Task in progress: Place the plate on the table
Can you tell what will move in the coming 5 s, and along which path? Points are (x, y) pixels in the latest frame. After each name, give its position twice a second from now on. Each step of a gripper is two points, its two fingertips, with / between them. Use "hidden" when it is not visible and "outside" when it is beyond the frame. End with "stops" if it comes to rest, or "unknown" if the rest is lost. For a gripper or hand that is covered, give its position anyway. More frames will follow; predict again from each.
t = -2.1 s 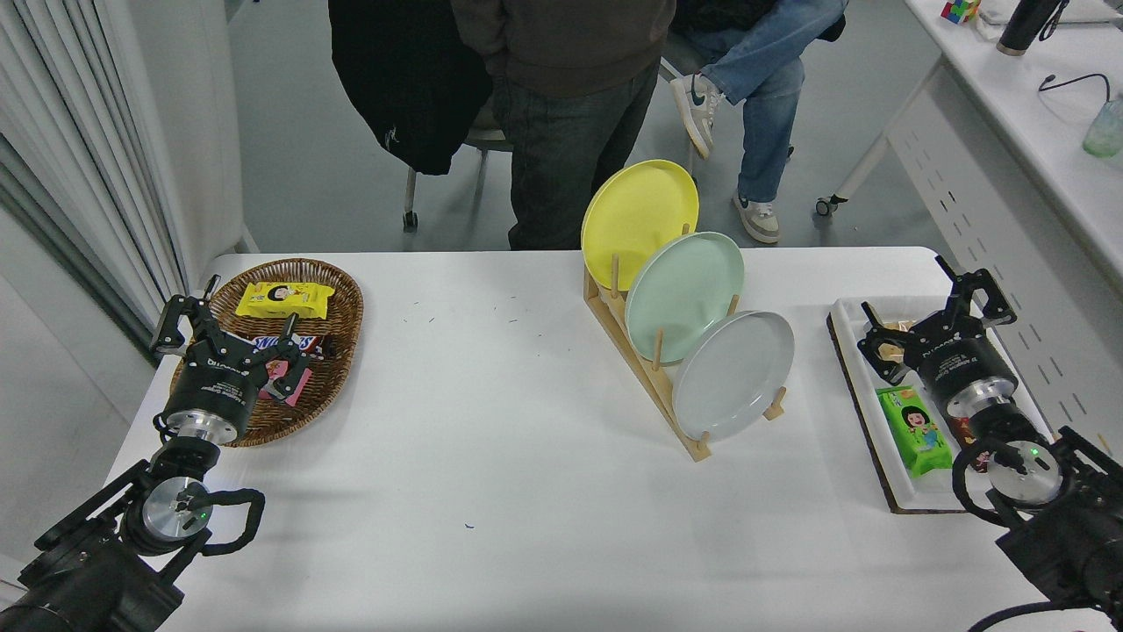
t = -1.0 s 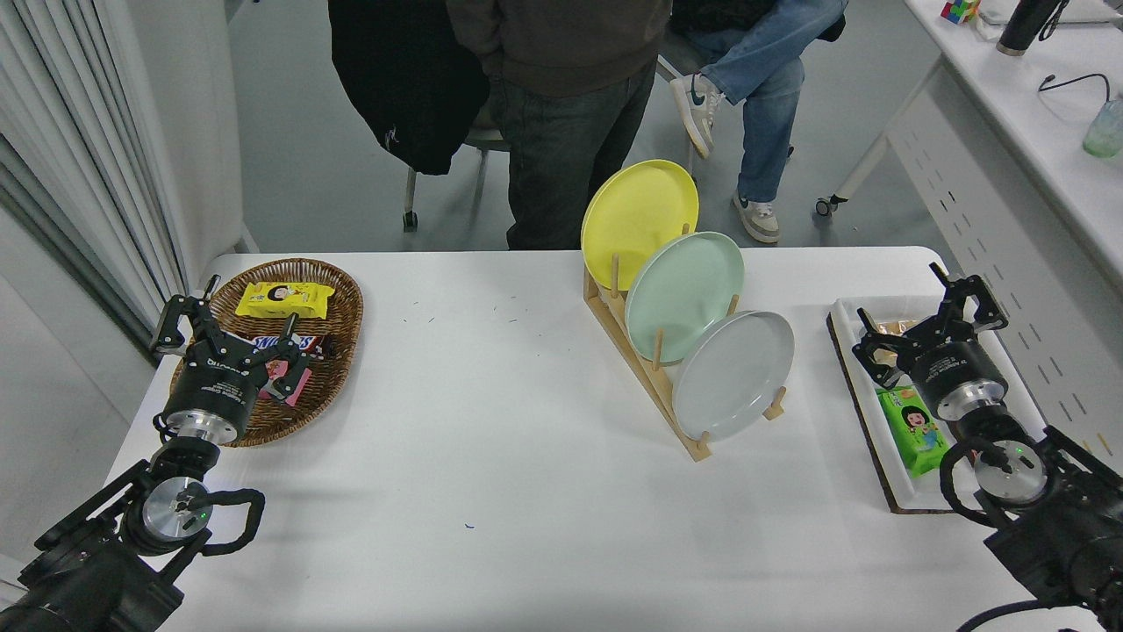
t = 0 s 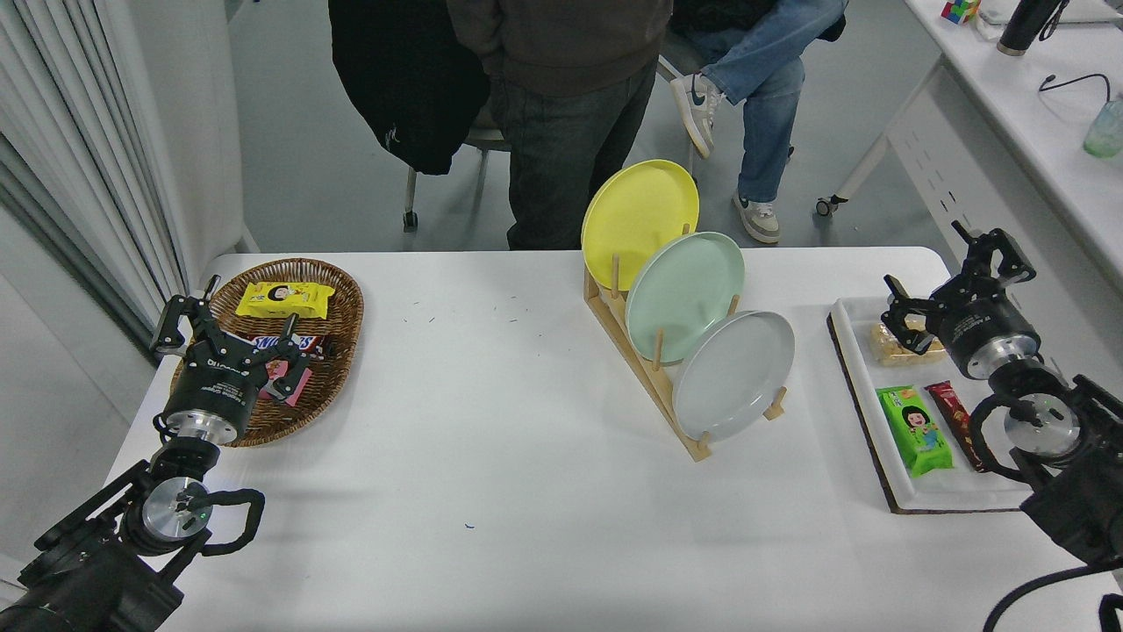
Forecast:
robot's right gripper: (963, 228)/(897, 276) (953, 189)/(907, 253) (916, 191)/(900, 262) (878, 229)/(888, 301) (858, 251)/(878, 323) (813, 260)/(826, 333) (767, 284)/(781, 356) (756, 286)/(770, 359) (756, 280)/(770, 354) (764, 319)/(789, 392) (758, 303)/(782, 376)

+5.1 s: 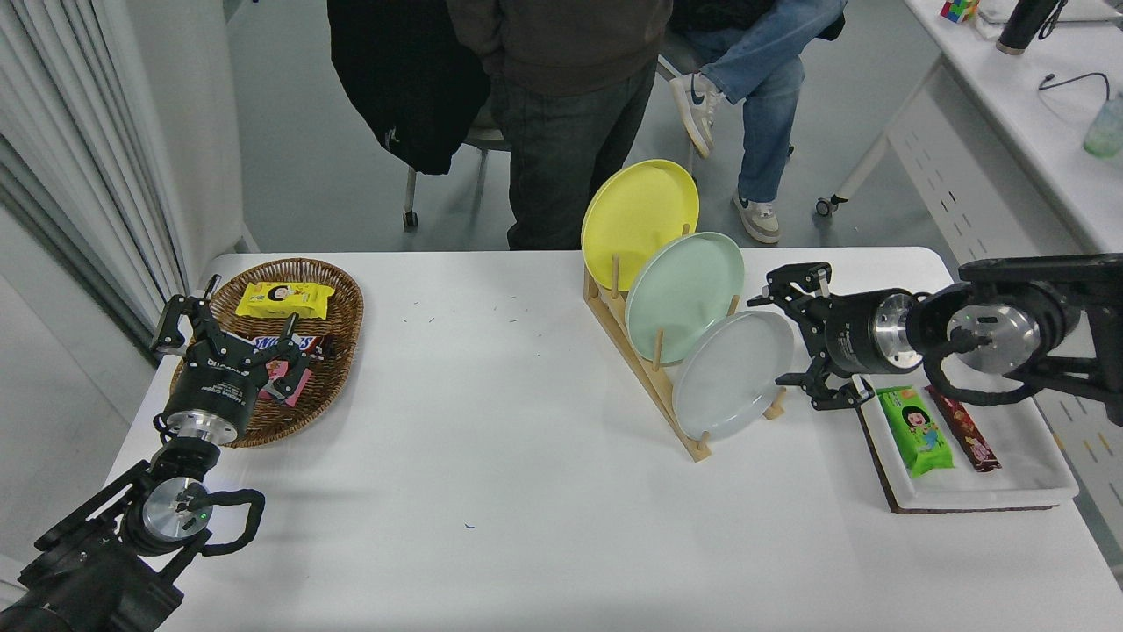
robot's right gripper: (759, 298)/(782, 370) (751, 290)/(773, 361) (742, 280)/(757, 352) (752, 263)/(760, 332) (739, 277)/(748, 341) (732, 282)/(740, 342) (727, 286)/(733, 331) (725, 299)/(730, 330) (720, 308)/(726, 339) (721, 305)/(725, 326) (732, 296)/(735, 314)

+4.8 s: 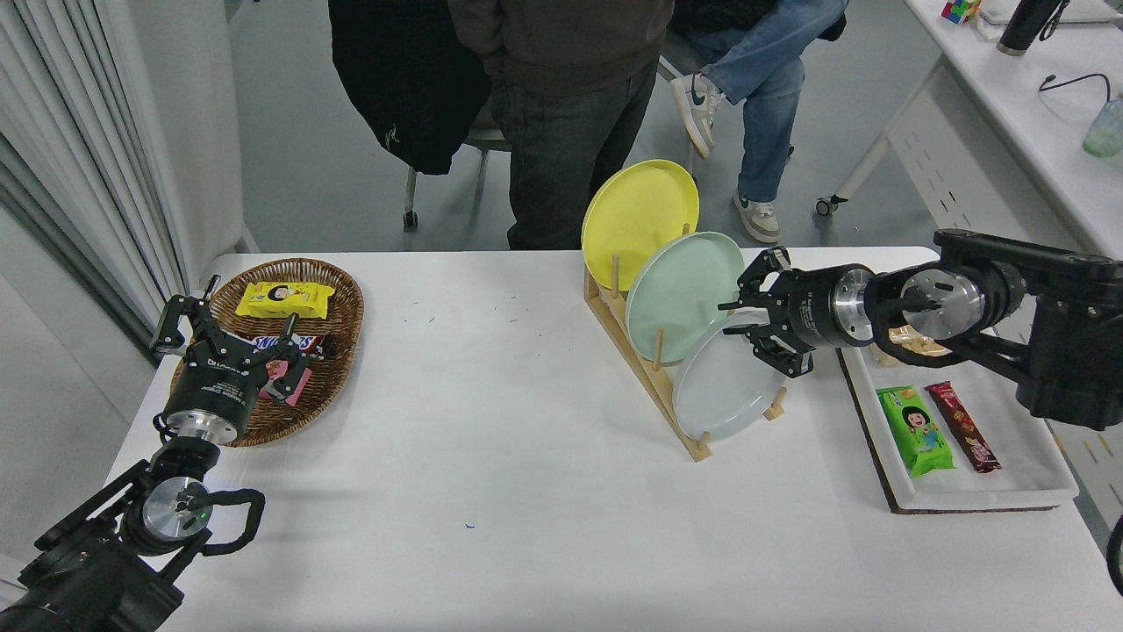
grey plate: (733, 376) (733, 376) (733, 376) (734, 376) (737, 377) (736, 370) (741, 321) (726, 253) (702, 204) (681, 199) (611, 230)
robot's right gripper: (726, 302)/(730, 323) (737, 296)/(739, 312) (741, 298)/(743, 310) (746, 298)/(747, 304) (746, 304)/(746, 304) (743, 296)/(743, 296) (746, 247)/(746, 247) (741, 161)/(741, 161) (718, 93)/(718, 93) (700, 88)/(700, 88) (640, 121)/(640, 121)

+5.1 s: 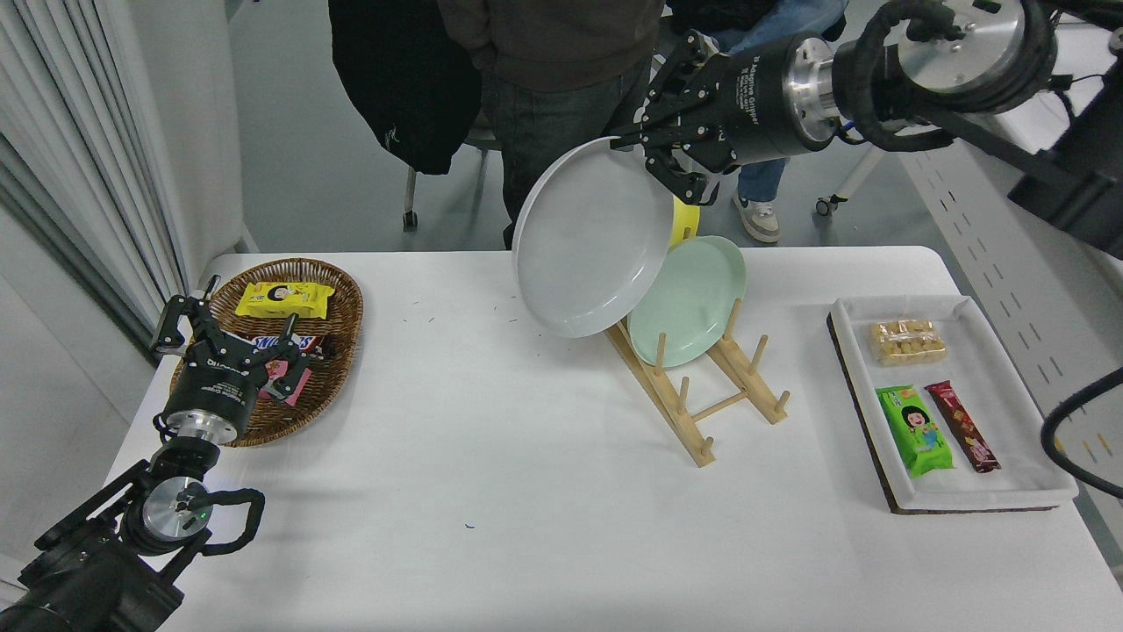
grey plate: (595, 237) (550, 286) (532, 342) (516, 355) (516, 388) (521, 419) (537, 465) (556, 497) (569, 507) stops
robot's right gripper: (626, 130)/(626, 130) (583, 181)/(583, 181) (565, 242)/(565, 242) (557, 270)/(557, 270) (551, 320)/(551, 320) (572, 352)/(572, 352) (595, 409)/(595, 409) (613, 439)/(613, 439) (634, 449)/(634, 449) (642, 459)/(642, 459) (637, 461)/(637, 461)

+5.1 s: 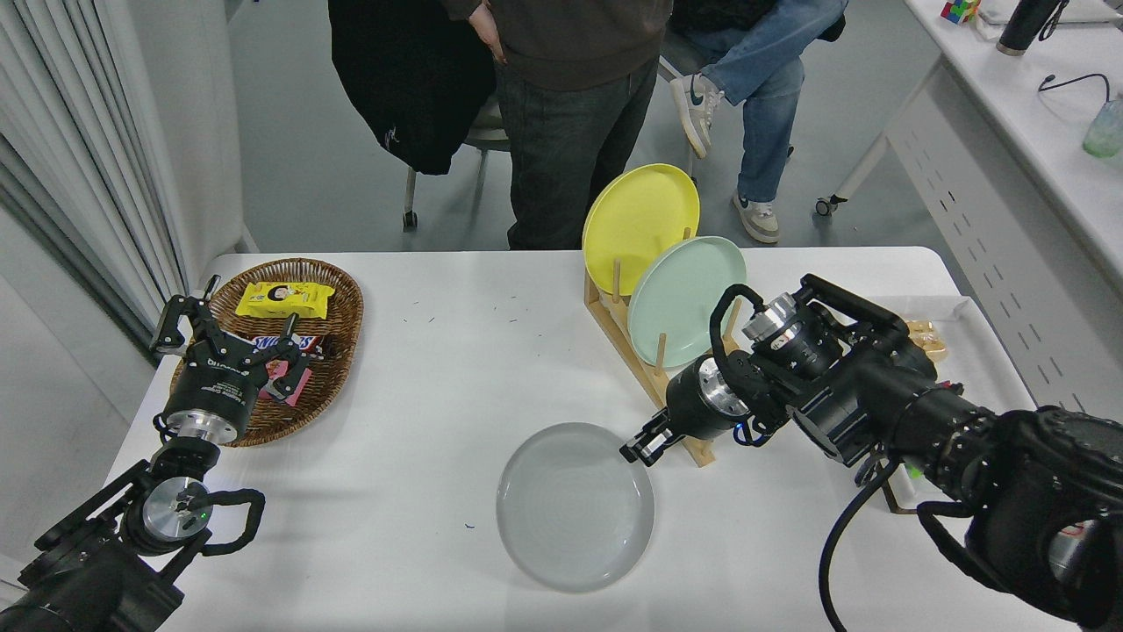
grey plate: (576, 507) (576, 506) (574, 507) (577, 514) (579, 522) stops
robot's right gripper: (636, 460)/(636, 460) (636, 459)/(636, 459) (636, 462)/(636, 462) (637, 467)/(637, 467) (653, 454)/(625, 479) (639, 432)/(605, 476) (619, 414)/(594, 469) (618, 360)/(603, 424) (572, 290)/(575, 364) (537, 209)/(551, 288) (644, 12)/(636, 107)

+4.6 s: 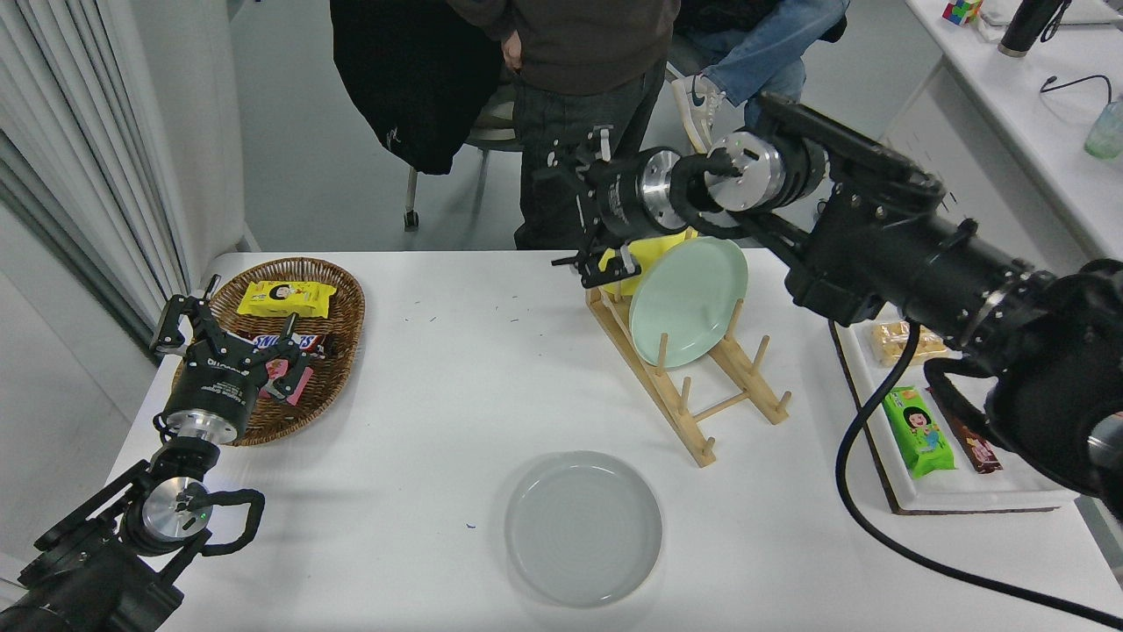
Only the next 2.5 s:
robot's right gripper: (544, 169)/(555, 251) outside/(672, 67) outside/(859, 15) (967, 50)/(900, 122) (967, 183)/(905, 243) (1011, 259)/(933, 301)

